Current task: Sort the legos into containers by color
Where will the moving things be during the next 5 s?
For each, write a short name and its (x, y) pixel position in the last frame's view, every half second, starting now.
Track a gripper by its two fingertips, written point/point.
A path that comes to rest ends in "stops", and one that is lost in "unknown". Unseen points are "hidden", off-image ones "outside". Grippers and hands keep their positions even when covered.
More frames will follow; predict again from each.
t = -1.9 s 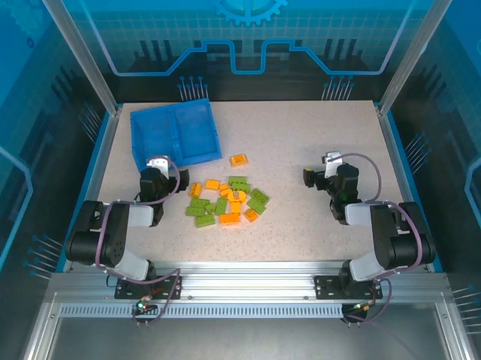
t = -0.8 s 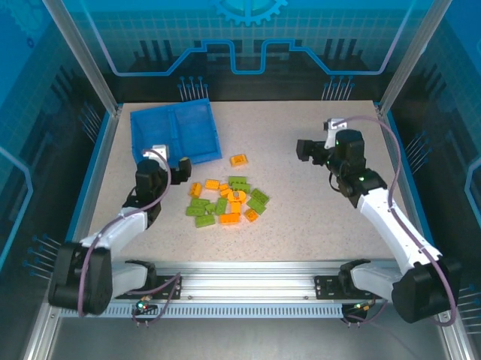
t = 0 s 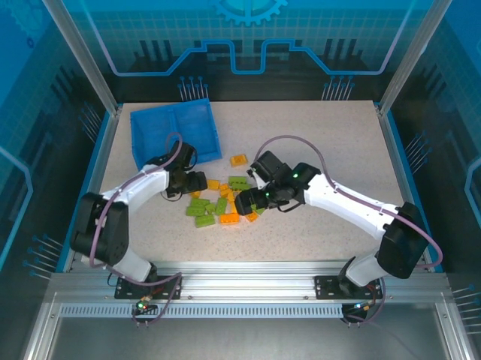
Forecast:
orange lego brick: (195, 190) (195, 190) (193, 189) hidden hidden (161, 146) hidden (165, 146) stops
robot's left gripper: (179, 191)/(201, 186) (189, 191)/(202, 188) (189, 189)/(198, 187) (150, 136)/(159, 132) (146, 141)/(157, 137) (144, 140)/(156, 132) (184, 190)/(201, 185) (189, 204)/(209, 200) (187, 205)/(205, 203) (187, 204)/(203, 201) (183, 145)/(199, 141)
robot's right gripper: (241, 207)/(267, 201) (230, 215)/(256, 209) (227, 210)/(253, 205) (231, 201)/(259, 198) (240, 200)/(268, 197) stops

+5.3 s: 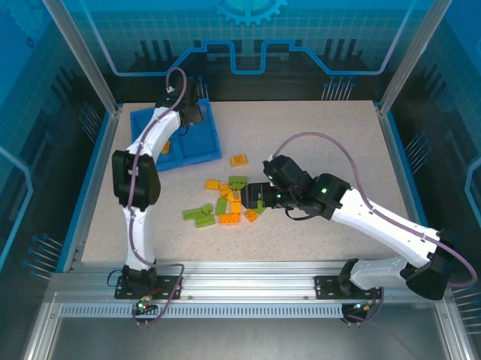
orange lego brick: (212, 184) (212, 184) (212, 184) (212, 184) (209, 184) (207, 184) hidden (154, 137) (162, 149) (167, 157) (167, 157)
robot's left gripper: (180, 122)/(194, 118) (182, 121)/(199, 115) (183, 130)/(204, 123) (199, 179)/(221, 177) (201, 186)/(219, 185) (201, 183)/(213, 182) (147, 139)/(158, 133) (148, 137)/(156, 130) (152, 150)/(161, 137) (144, 131)/(154, 115) (168, 155)/(191, 151)
robot's right gripper: (246, 195)/(274, 193) (252, 193)/(280, 192) (251, 193)/(280, 192) (251, 193)/(279, 193) (251, 194)/(279, 193) (242, 199)/(269, 197) (244, 198)/(271, 195) (249, 194)/(276, 192) (251, 194)/(278, 192) (250, 193)/(278, 191) (245, 182)/(271, 176)

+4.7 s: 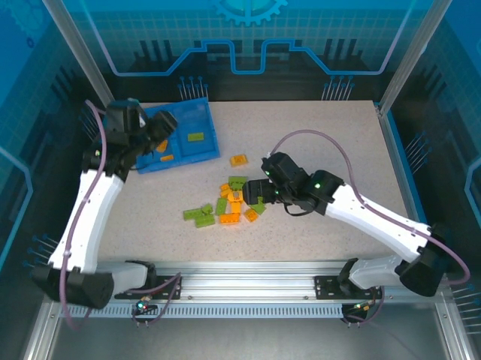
green lego brick: (260, 196) (260, 196) (261, 197) (264, 194) hidden hidden (189, 148) stops
robot's left gripper: (157, 134)/(170, 121) (172, 169)/(198, 172) (194, 183)/(212, 196) (196, 183)/(213, 197) (175, 173)/(200, 185) (125, 172)/(157, 166) (138, 173)/(168, 171) (138, 173)/(169, 171) (163, 203)/(181, 184) (208, 185)/(230, 172) (223, 170)/(245, 162)
robot's right gripper: (249, 191)/(277, 188) (250, 183)/(272, 175) (253, 195)/(268, 188) (257, 194)/(264, 190) (247, 163)/(254, 160) (186, 131)/(193, 127) (188, 141)/(196, 135) (189, 136)/(201, 128) (232, 140)/(254, 128) (277, 168)/(304, 164) (291, 168)/(318, 167)

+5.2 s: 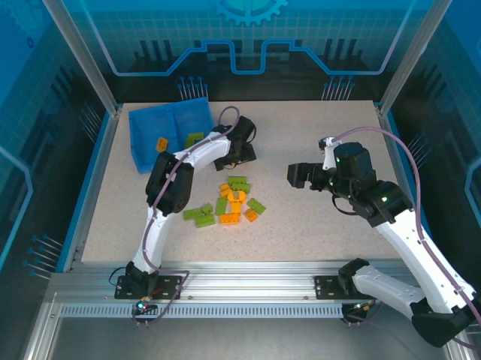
orange lego brick: (238, 160) (234, 163) hidden hidden (153, 137) (158, 146) (165, 154) stops
robot's left gripper: (223, 166)/(246, 159) (224, 166)/(242, 163) (222, 174)/(237, 172) (206, 142)/(221, 138) (144, 141)/(157, 131) (145, 145)/(159, 133) (153, 139)/(172, 124) (171, 187)/(196, 195) (175, 193)/(197, 210) stops
robot's right gripper: (292, 168)/(319, 168) (293, 169)/(321, 168) (288, 170)/(314, 169) (271, 175)/(292, 172) (273, 173)/(294, 171) (279, 174)/(301, 171) (265, 175)/(288, 173) (232, 168)/(256, 169) (229, 177)/(246, 176) (227, 182)/(246, 180) (229, 178)/(244, 176)

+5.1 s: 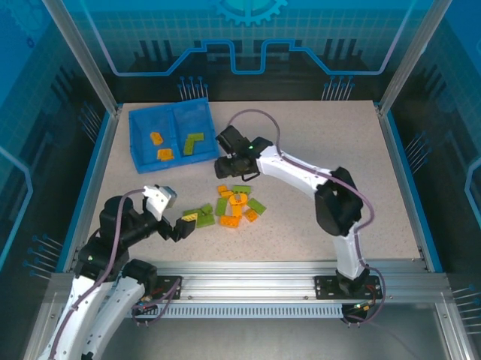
round orange lego piece: (238, 199) (238, 199) (238, 199) (238, 199) (238, 199) hidden (238, 199) (239, 198) (239, 197) hidden (156, 133)
robot's left gripper: (175, 193)/(196, 214) (151, 185)/(180, 196) (133, 184)/(165, 187) (133, 184)/(165, 187) (187, 200)/(212, 194) (222, 202)/(248, 197) (226, 204)/(250, 199) (230, 200)/(247, 198) (230, 197)/(246, 196) (213, 157)/(229, 152) (147, 133)/(159, 124)
robot's right gripper: (222, 171)/(238, 168) (182, 140)/(198, 135) (183, 145)/(200, 139) (178, 136)/(197, 130) (244, 169)/(271, 159) (290, 187)/(317, 187) (287, 180)/(314, 181) (285, 182)/(312, 182) (281, 188)/(307, 188) (282, 185)/(307, 186) (285, 184)/(310, 185)

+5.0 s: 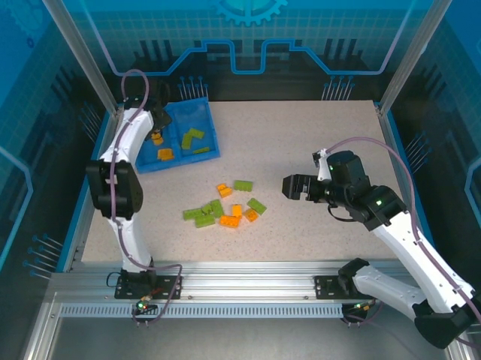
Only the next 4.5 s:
round orange lego piece: (156, 133) (153, 145) (146, 154) hidden hidden (149, 154) (149, 154) (149, 154) hidden hidden
green lego brick: (192, 214) (192, 214) (192, 214) (192, 214) (192, 214) (192, 214) (190, 216) hidden hidden (188, 148)
small green lego brick: (207, 209) (207, 209) (207, 209) (207, 209) (207, 209) (207, 209) hidden hidden hidden (195, 142)
robot's left gripper: (147, 133)/(159, 123) (145, 145)/(158, 134) (141, 142)/(157, 126) (188, 202)/(209, 194) (197, 213)/(217, 204) (199, 214)/(212, 208) (199, 213)/(207, 209) (194, 153)/(203, 150) (190, 133)/(197, 130) (190, 132)/(201, 126)
robot's right gripper: (285, 184)/(310, 185) (288, 185)/(314, 187) (286, 184)/(311, 186) (277, 182)/(301, 185) (279, 182)/(303, 184) (280, 184)/(304, 186) (264, 198)/(287, 196) (261, 198)/(285, 194) (274, 193)/(298, 190) (275, 195)/(299, 192)

